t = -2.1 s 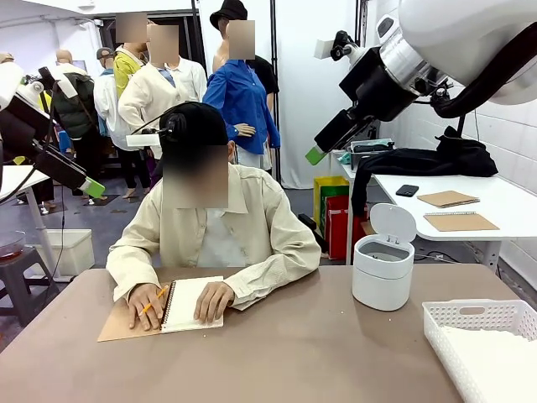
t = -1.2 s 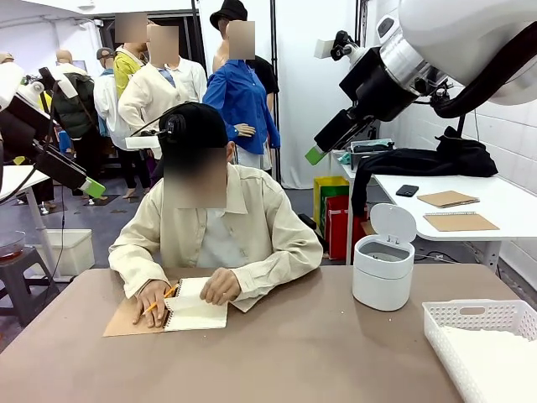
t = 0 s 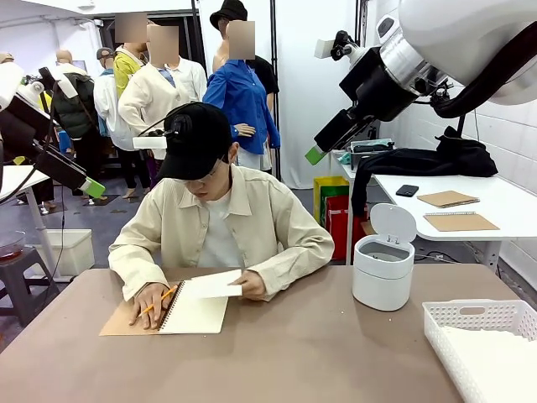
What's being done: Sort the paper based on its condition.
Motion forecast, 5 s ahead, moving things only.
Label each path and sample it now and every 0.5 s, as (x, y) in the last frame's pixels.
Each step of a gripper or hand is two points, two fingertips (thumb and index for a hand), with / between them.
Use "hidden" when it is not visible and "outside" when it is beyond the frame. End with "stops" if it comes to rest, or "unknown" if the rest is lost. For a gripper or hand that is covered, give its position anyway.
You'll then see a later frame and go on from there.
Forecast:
blank white paper sheet: (211, 285) (214, 294) (210, 283) (202, 272) (219, 266) (263, 260) (275, 258) (287, 257) (294, 257) stops
orange pencil: (158, 301) (158, 300) (163, 286) (163, 273) (151, 276) (148, 281) (148, 279) stops
hand on the left: (169, 304)/(156, 321) (168, 303)/(159, 319) (177, 287)/(171, 299) (178, 270)/(177, 280) (163, 273)/(165, 281) (161, 279)/(157, 286) (161, 276)/(156, 285) (160, 272)/(154, 283) stops
hand on the right: (230, 284)/(237, 289) (232, 286)/(240, 291) (227, 280)/(234, 286) (224, 272)/(226, 280) (241, 265)/(237, 274) (267, 260)/(262, 270) (274, 258)/(268, 268) (280, 256)/(274, 267) (285, 255)/(278, 267) stops
robot's right gripper: (335, 148)/(310, 160) (335, 148)/(310, 160) (335, 148)/(310, 160) (335, 148)/(310, 160) (335, 148)/(310, 160) (335, 148)/(310, 160) (335, 148)/(310, 160) (335, 148)/(310, 160) (335, 186)/(305, 179) (345, 214)/(315, 183) (345, 217)/(316, 185)

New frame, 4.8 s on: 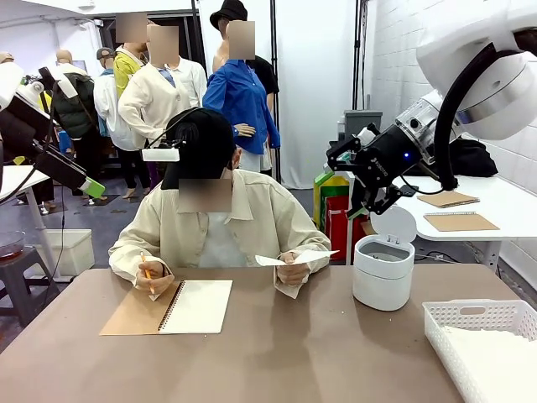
blank white paper sheet: (295, 259) (295, 259) (295, 259) (295, 259) (295, 259) (296, 259) (296, 260) (297, 263) (301, 270) (311, 268) (359, 257)
hand on the right: (286, 256)/(278, 269) (286, 256)/(278, 269) (286, 256)/(278, 269) (286, 256)/(278, 269) (286, 256)/(278, 269) (286, 256)/(278, 269) (286, 256)/(278, 271) (285, 258)/(278, 272) (275, 264)/(268, 274) (244, 284)/(241, 292) (221, 299)/(225, 309)
robot's right gripper: (346, 218)/(317, 186) (346, 232)/(317, 199) (346, 257)/(318, 224) (328, 272)/(304, 237) (319, 275)/(295, 239) (312, 274)/(295, 248) (303, 271)/(298, 263) (301, 266)/(301, 266) (302, 265)/(301, 264) (302, 265)/(302, 264) (344, 247)/(344, 247)

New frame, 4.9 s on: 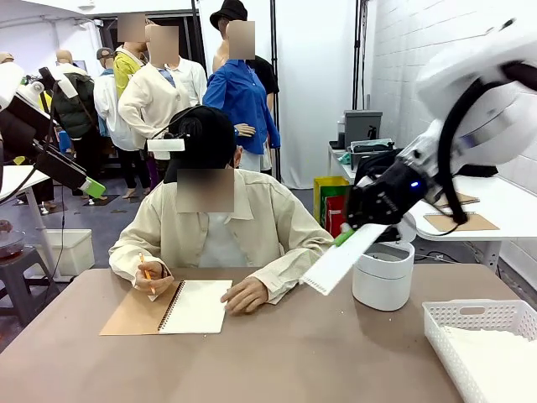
blank white paper sheet: (346, 255) (414, 264) (458, 277) (465, 298) (473, 319) (486, 336) (501, 351) (501, 357) (498, 355) (500, 350) (509, 347)
white notebook page: (198, 306) (192, 302) (189, 299) stops
orange pencil: (148, 275) (149, 271) (155, 270) (167, 275) (180, 279) (181, 283) (178, 286) (176, 286) stops
hand on the left: (157, 270)/(154, 282) (158, 268)/(158, 277) (164, 270)/(164, 278) (176, 277)/(177, 286) (189, 285)/(189, 294) (189, 289)/(188, 298) (185, 292)/(183, 302) (185, 292)/(182, 301) stops
hand on the right: (222, 300)/(227, 309) (217, 296)/(218, 307) (214, 294)/(212, 306) stops
robot's right gripper: (330, 251)/(330, 250) (409, 247)/(409, 246) (461, 273)/(461, 273) (455, 268)/(455, 268) (478, 309)/(477, 309) (501, 336)/(500, 336) (524, 349)/(524, 349) (520, 364)/(520, 364) (521, 364)/(518, 363) outside/(514, 358) outside/(517, 335)

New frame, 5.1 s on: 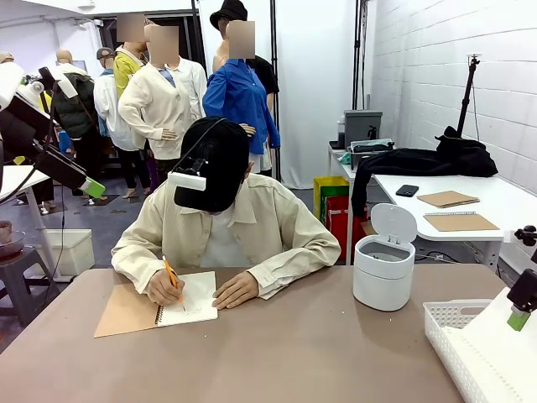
robot's right gripper: outside/(517, 331) outside/(510, 321) (535, 314)/(498, 311) outside/(503, 297) (516, 293)/(481, 290) (503, 291)/(472, 293) (427, 273)/(413, 289) (352, 232)/(340, 249) (305, 195)/(284, 209) (303, 172)/(277, 186) (309, 171)/(283, 185)

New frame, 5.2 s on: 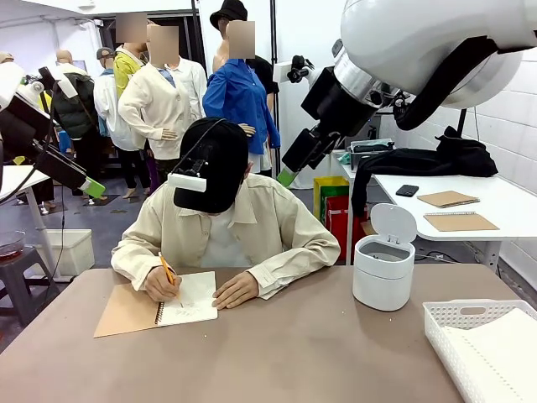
spiral notebook with brown cover: (160, 302) (161, 302) (161, 302) (183, 299) (187, 299) stops
white notebook page: (189, 299) (189, 299) (190, 299) (210, 298) (214, 296) (213, 291) (218, 290) (224, 290) (225, 290) (218, 282) (220, 267)
orange pencil: (170, 280) (159, 289) (148, 298) (170, 294) (174, 293) (174, 294) (173, 295) (172, 296) (172, 296) (172, 284) (171, 271)
hand on the left: (180, 284)/(177, 294) (169, 291)/(167, 302) (159, 297)/(157, 311) (180, 297)/(174, 313) (183, 298)/(177, 314) (182, 300)/(176, 316) (180, 302)/(173, 317) (178, 304)/(171, 318) (177, 304)/(169, 319) (180, 289)/(177, 301) (182, 269)/(184, 278)
hand on the right: (214, 295)/(212, 306) (212, 291)/(211, 310) (210, 288)/(210, 314) (217, 302)/(218, 320) (225, 294)/(221, 306) (221, 288)/(223, 297) (228, 285)/(232, 293) (238, 283)/(244, 291) (242, 282)/(250, 289) (234, 279)/(237, 285) (232, 270)/(228, 277)
robot's right gripper: (309, 168)/(283, 182) (309, 167)/(282, 181) (307, 166)/(280, 180) (303, 159)/(274, 173) stops

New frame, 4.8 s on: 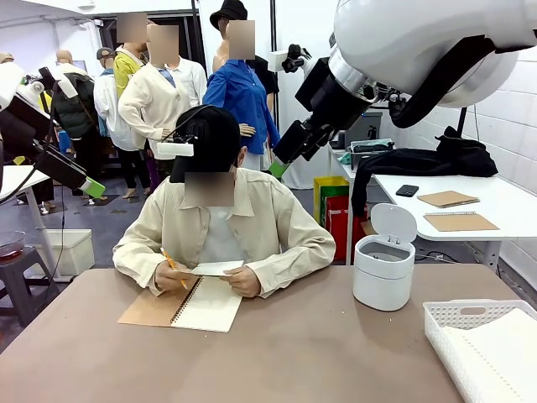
spiral notebook with brown cover: (186, 302) (186, 302) (186, 302) (186, 302) (186, 302) (186, 302) (185, 302) (178, 302) (174, 301) stops
white notebook page: (211, 269) (232, 264) (252, 260) (266, 257) (279, 256) (284, 257) (285, 260) (287, 262) stops
orange pencil: (175, 269) (167, 273) (159, 277) (161, 277) (167, 277) (181, 278) (195, 280) (190, 283) (188, 286) (192, 284) (194, 274)
hand on the left: (186, 268)/(188, 276) (177, 271)/(178, 280) (167, 275)/(167, 284) (169, 275)/(170, 286) (174, 275)/(177, 289) (187, 277)/(190, 289) (201, 280)/(202, 289) (199, 288)/(195, 298) (197, 291)/(193, 302) (197, 285)/(197, 295) (200, 276)/(201, 284)
hand on the right: (224, 272)/(221, 279) (245, 266)/(240, 275) (265, 261)/(259, 270) (273, 258)/(266, 268) (278, 255)/(271, 266) (280, 255)/(273, 267) (281, 256)/(274, 269) (282, 258)/(275, 272) (283, 260)/(276, 275) stops
robot's right gripper: (303, 159)/(274, 173) (303, 160)/(274, 173) (303, 159)/(274, 173) (303, 159)/(274, 173) (303, 160)/(274, 173) (308, 174)/(278, 179) (328, 200)/(293, 187) (338, 214)/(302, 195) (340, 227)/(305, 207) (335, 252)/(304, 225) (321, 276)/(294, 243)

